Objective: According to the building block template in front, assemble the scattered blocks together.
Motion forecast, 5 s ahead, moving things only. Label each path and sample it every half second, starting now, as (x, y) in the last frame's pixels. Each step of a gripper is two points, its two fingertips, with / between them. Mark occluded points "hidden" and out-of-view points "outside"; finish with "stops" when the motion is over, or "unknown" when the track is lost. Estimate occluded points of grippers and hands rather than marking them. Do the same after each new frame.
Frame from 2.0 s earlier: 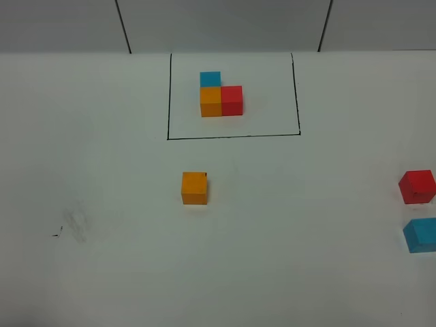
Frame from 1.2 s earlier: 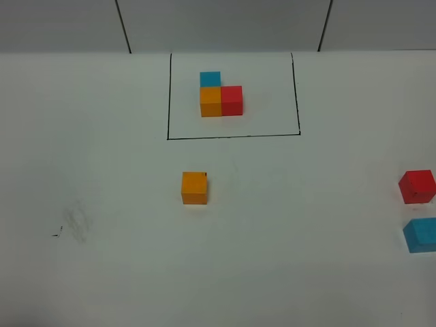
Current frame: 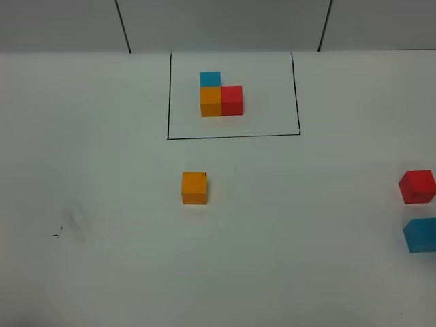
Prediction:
black gripper: outside outside (407, 185)/(434, 174) (401, 190)/(433, 179) (410, 190)/(431, 176) (403, 187)/(430, 175) (393, 187)/(429, 175) (388, 192)/(426, 180) (385, 196)/(424, 183) (394, 198)/(422, 181) (408, 197)/(420, 176)

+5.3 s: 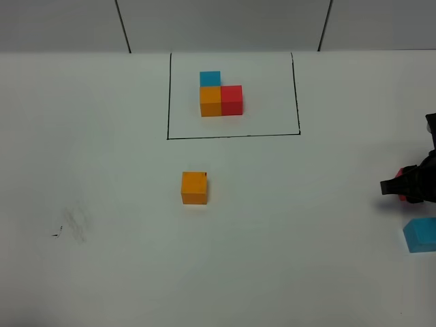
red cube: (414, 185) (414, 185) (415, 185) (420, 179) (426, 170) (431, 162) (430, 161) (427, 168) (424, 168) (403, 153) (362, 133)
black gripper: (408, 196)/(420, 175) (408, 196)/(420, 176) (410, 197)/(421, 176) (416, 191)/(427, 170) (420, 180)/(430, 162) (424, 170)/(434, 154) (423, 170)/(435, 154) (419, 179)/(435, 160) (416, 179)/(433, 160) (396, 165)/(411, 145) (357, 145)/(369, 125)

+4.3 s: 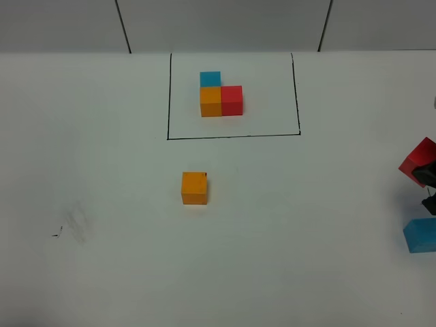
red cube: (421, 162) (380, 142) (339, 122) (299, 102) (272, 86) (249, 82) (246, 100) (245, 118) (248, 115) (256, 95) (269, 77)
black gripper: (414, 174)/(430, 154) (374, 154)/(388, 134) (335, 134)/(346, 113) (296, 114)/(303, 93) (271, 97)/(277, 77) (248, 92)/(252, 73) (246, 109)/(249, 90) (246, 126)/(247, 108) (250, 123)/(251, 105) (256, 104)/(261, 86) (266, 87)/(275, 69)

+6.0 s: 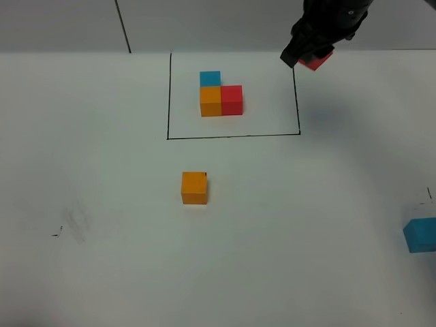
red cube: (315, 52) (363, 28) (338, 41) (305, 82) (273, 123) (243, 154) (217, 169) (211, 177) (216, 178) (223, 177) (222, 177)
black gripper: (307, 60)/(324, 46) (347, 31)/(372, 20) (328, 47)/(346, 33) (300, 90)/(312, 73) (272, 132)/(277, 114) (245, 164)/(246, 145) (219, 180)/(220, 161) (212, 188)/(213, 168) (216, 189)/(219, 170) (222, 188)/(227, 169) (221, 189)/(226, 169)

